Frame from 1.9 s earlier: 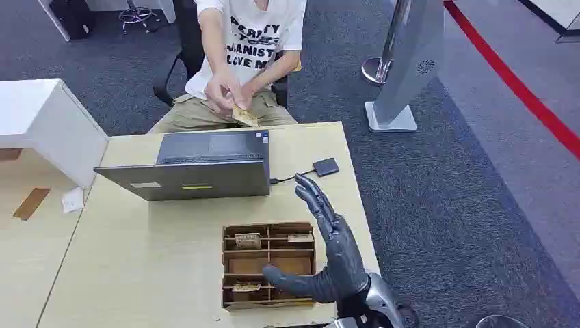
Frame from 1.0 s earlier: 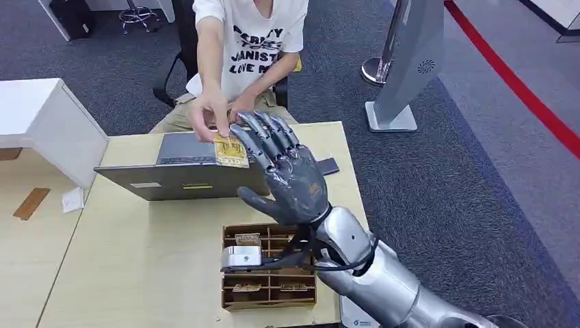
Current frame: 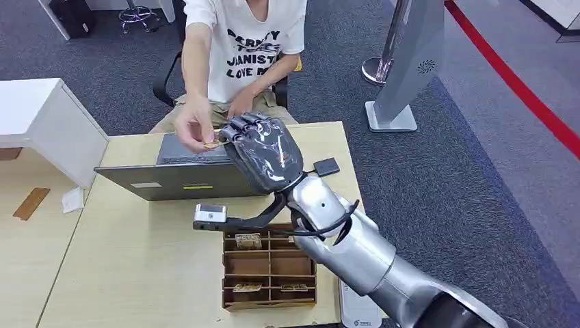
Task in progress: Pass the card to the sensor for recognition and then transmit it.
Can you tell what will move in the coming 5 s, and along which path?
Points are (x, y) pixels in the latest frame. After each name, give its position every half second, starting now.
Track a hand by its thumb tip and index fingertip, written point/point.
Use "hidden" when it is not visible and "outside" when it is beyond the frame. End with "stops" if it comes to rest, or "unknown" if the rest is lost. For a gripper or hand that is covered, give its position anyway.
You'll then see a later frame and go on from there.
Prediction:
yellow printed card: (223, 142) (225, 145) (244, 159) (287, 193) (331, 227) (347, 238) (357, 252) (364, 269) (363, 283) (356, 293) (357, 295)
robot hand: (227, 146)/(220, 135) (229, 148)/(228, 133) (250, 161)/(253, 146) (299, 194)/(302, 179) (347, 226)/(351, 213) (362, 238)/(368, 226) (370, 251)/(375, 239) (377, 267)/(380, 255) (374, 280)/(377, 267) (367, 289)/(367, 275) (369, 292)/(368, 278)
human hand on the right: (232, 106)/(228, 119) (233, 107)/(230, 120) (228, 101)/(225, 114) (214, 85)/(209, 94) (201, 69)/(194, 74) (203, 76)/(194, 82) stops

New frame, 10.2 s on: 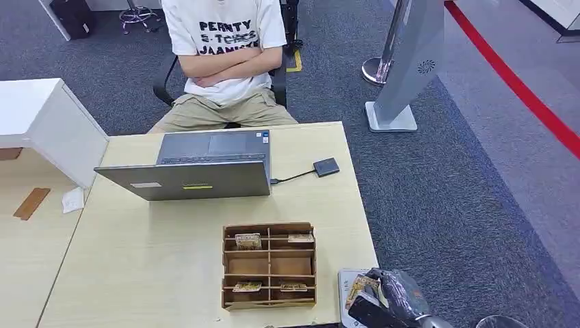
yellow printed card: (362, 292) (362, 292) (362, 292) (362, 292) (362, 292) (362, 292) (362, 292) (364, 282) (369, 266) (373, 249) (363, 219)
robot hand: (370, 290)/(368, 275) (370, 290)/(368, 275) (370, 290)/(368, 275) (370, 290)/(368, 275) (370, 290)/(368, 275) (370, 290)/(368, 275) (370, 290)/(368, 275) (374, 281)/(373, 267) (380, 267)/(382, 255) (387, 253)/(392, 242) (378, 223)/(382, 213)

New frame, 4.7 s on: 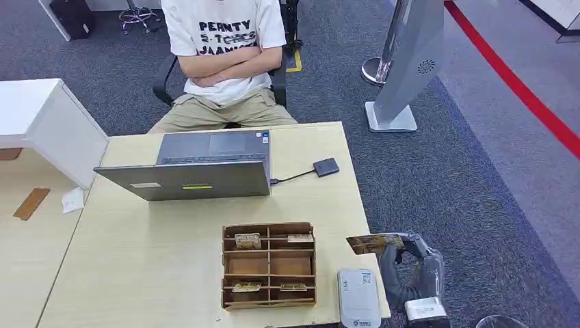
yellow printed card: (375, 243) (354, 203) (338, 162) (302, 111) (266, 97) (229, 82) (204, 87) (205, 100) (214, 103) (212, 98) (210, 96)
robot hand: (390, 247)/(395, 237) (371, 207)/(373, 197) (354, 166)/(358, 154) (310, 111)/(310, 99) (280, 127)/(277, 91) (250, 142)/(244, 83) (247, 164)/(263, 88) (255, 213)/(268, 132) (278, 288)/(253, 202) (286, 325)/(244, 245) (271, 327)/(244, 271)
human hand on the left: outside (251, 48)/(256, 54) (254, 87)/(257, 97) (286, 100)/(286, 126) (257, 89)/(260, 106) (227, 78)/(234, 87) (198, 85)/(197, 92) (201, 95)/(198, 101) (215, 98)/(212, 107) (212, 92)/(214, 105) (210, 90)/(210, 106)
human hand on the right: (202, 76)/(194, 82) (204, 74)/(198, 82) (209, 86)/(205, 93) (208, 86)/(205, 94) (209, 87)/(206, 96) (210, 89)/(207, 97) (212, 91)/(210, 99) (218, 92)/(217, 103) (222, 94)/(220, 109) (219, 92)/(217, 107) (215, 91)/(211, 104)

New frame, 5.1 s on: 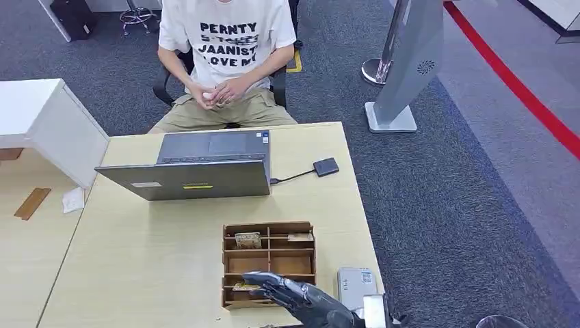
robot hand: (267, 327)/(244, 276) (263, 327)/(246, 284) (266, 327)/(267, 259) (279, 317)/(288, 235) (280, 282)/(275, 257) (276, 272)/(269, 251) (275, 260)/(269, 242) (281, 248)/(277, 232) (291, 245)/(289, 228) (293, 247)/(290, 230) (295, 248)/(292, 230)

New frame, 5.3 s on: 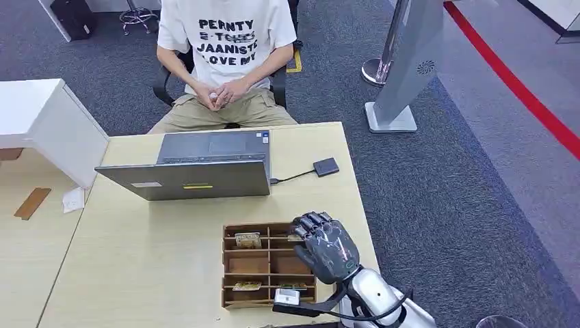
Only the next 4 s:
brown printed card: (300, 239) (302, 240) (301, 237) (312, 224) (326, 215) (316, 189) (301, 154) (287, 123) (272, 92)
robot hand: (296, 248)/(294, 229) (297, 245)/(294, 235) (301, 241)/(299, 232) (328, 229)/(330, 219) (351, 221)/(355, 211) (334, 194)/(332, 183) (312, 159)/(306, 148) (294, 130)/(288, 119) (276, 101)/(271, 90)
human hand on the left: (216, 90)/(215, 109) (215, 89)/(216, 108) (214, 88)/(218, 108) (213, 88)/(218, 108) (214, 89)/(219, 109) (216, 89)/(220, 109) (227, 86)/(229, 106) (245, 80)/(245, 101) (263, 73)/(260, 95)

